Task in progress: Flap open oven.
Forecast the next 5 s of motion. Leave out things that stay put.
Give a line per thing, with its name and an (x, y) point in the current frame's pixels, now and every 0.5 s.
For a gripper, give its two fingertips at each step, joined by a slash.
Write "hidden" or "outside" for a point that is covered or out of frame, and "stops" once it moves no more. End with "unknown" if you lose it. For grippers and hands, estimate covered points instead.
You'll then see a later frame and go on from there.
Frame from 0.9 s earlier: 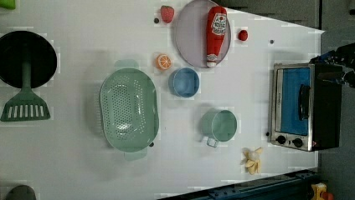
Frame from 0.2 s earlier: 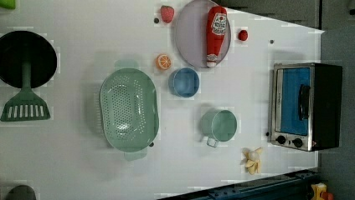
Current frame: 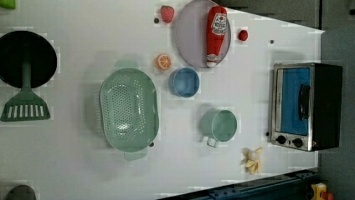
blue toaster oven door with black handle: (293, 102) (293, 102) (293, 102) (293, 102) (293, 102) (293, 102) (293, 102) (291, 102) (282, 101) (273, 101) (268, 100)
robot gripper: outside (342, 138)/(344, 139) outside (345, 119)/(347, 120) (332, 106)/(334, 108) (320, 105)/(322, 106) (308, 104)/(311, 105) (298, 103)/(301, 104) (277, 103)/(281, 105) (257, 103)/(261, 105) (254, 98)/(259, 99)

